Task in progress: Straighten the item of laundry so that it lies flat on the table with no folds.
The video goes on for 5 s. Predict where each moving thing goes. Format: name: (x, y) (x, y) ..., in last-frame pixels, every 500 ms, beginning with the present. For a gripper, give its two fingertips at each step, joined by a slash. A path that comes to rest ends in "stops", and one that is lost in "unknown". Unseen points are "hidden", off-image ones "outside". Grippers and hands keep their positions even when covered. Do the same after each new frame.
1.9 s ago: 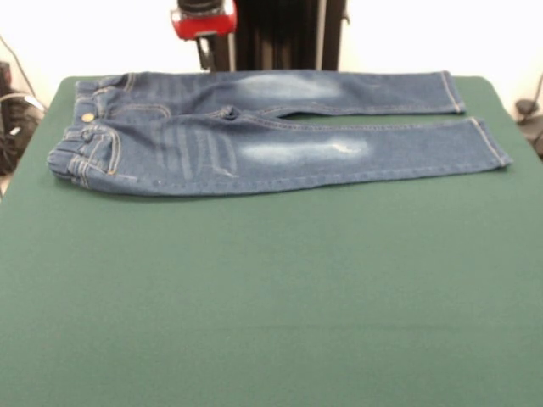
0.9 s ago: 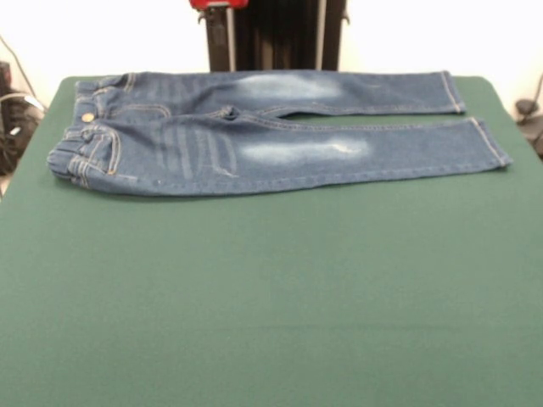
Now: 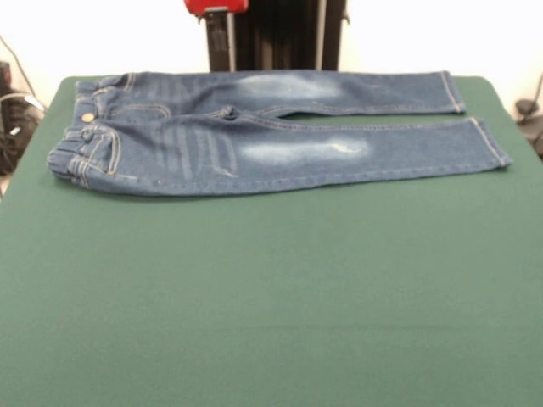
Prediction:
red and black robot gripper: (216, 51)/(225, 50) (218, 58)/(227, 57) (202, 80)/(213, 79) (192, 89)/(204, 87) (179, 92)/(191, 90) (160, 98)/(172, 97) (151, 106)/(164, 106) (150, 110)/(164, 109) (148, 110)/(161, 109) (142, 110)/(156, 109) (119, 111)/(132, 109)

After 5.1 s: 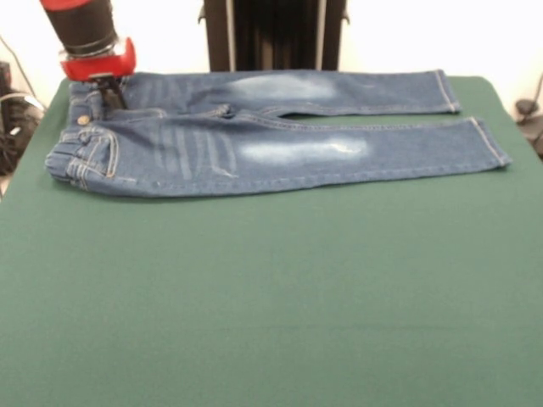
red and black robot gripper: (112, 111)/(125, 109) (95, 108)/(107, 107) (113, 106)/(124, 104) (163, 106)/(173, 104) (229, 102)/(238, 100) (281, 82)/(290, 80) (319, 59)/(328, 59) (338, 57)/(347, 57) (341, 63)/(350, 63) (339, 69)/(348, 69) (335, 70)/(344, 71)

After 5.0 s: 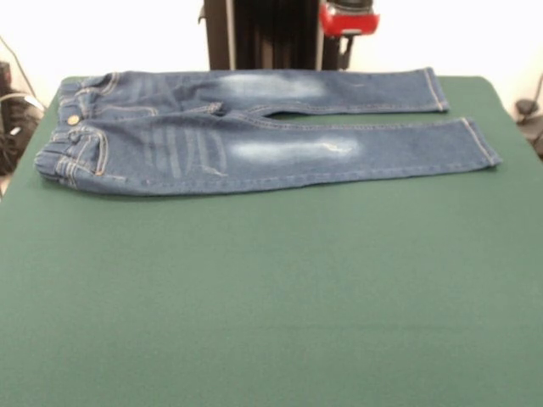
red and black robot gripper: (335, 70)/(344, 71) (336, 77)/(347, 78) (343, 79)/(354, 81) (354, 74)/(365, 76) (367, 57)/(376, 59) (374, 29)/(384, 31) (376, 13)/(385, 14) (375, 10)/(384, 12) (375, 14)/(384, 15) (387, 19)/(396, 19) (396, 20)/(406, 20)

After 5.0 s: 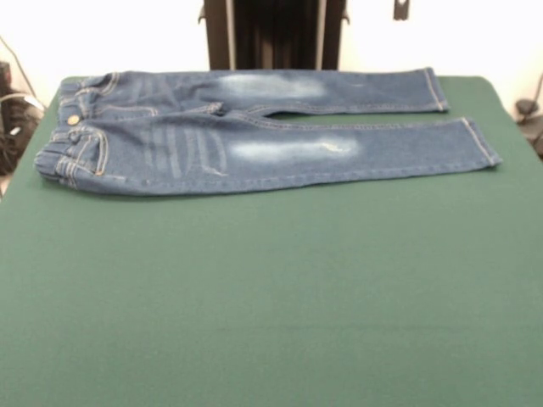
red and black robot gripper: (396, 20)/(406, 20) (391, 27)/(400, 28) (430, 65)/(440, 63) (434, 86)/(445, 85) (433, 91)/(445, 89) (433, 91)/(445, 90) (432, 90)/(444, 89) (432, 88)/(443, 87) (429, 83)/(439, 82) (418, 72)/(428, 72) (406, 59)/(416, 59)

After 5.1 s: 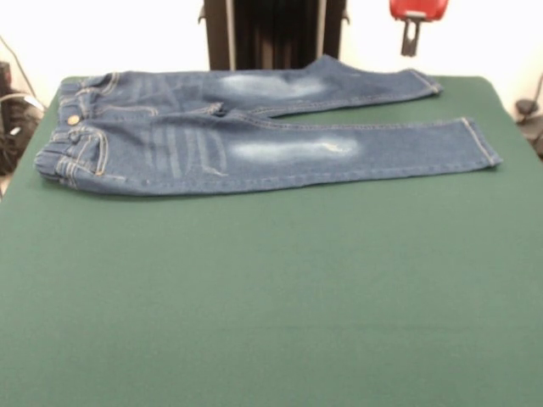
red and black robot gripper: (404, 56)/(413, 57) (399, 43)/(408, 45) (393, 39)/(402, 40) (387, 34)/(396, 36) (386, 29)/(396, 31) (416, 40)/(426, 40) (439, 65)/(449, 63) (438, 80)/(449, 78) (434, 87)/(446, 86) stops

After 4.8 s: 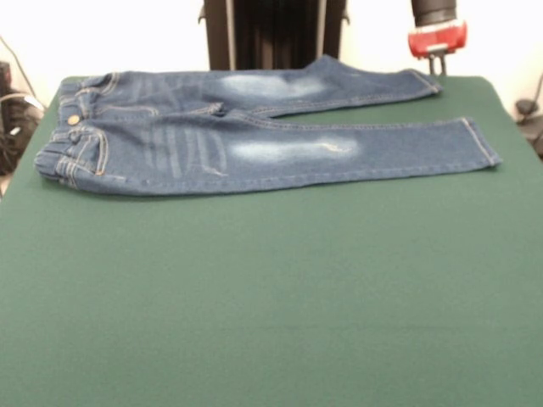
red and black robot gripper: (434, 87)/(445, 86) (430, 86)/(442, 84) (429, 84)/(441, 83) (429, 80)/(440, 79) (429, 70)/(440, 69) (424, 63)/(435, 61) (414, 60)/(424, 59) (414, 61)/(425, 59) (416, 62)/(426, 60) stops

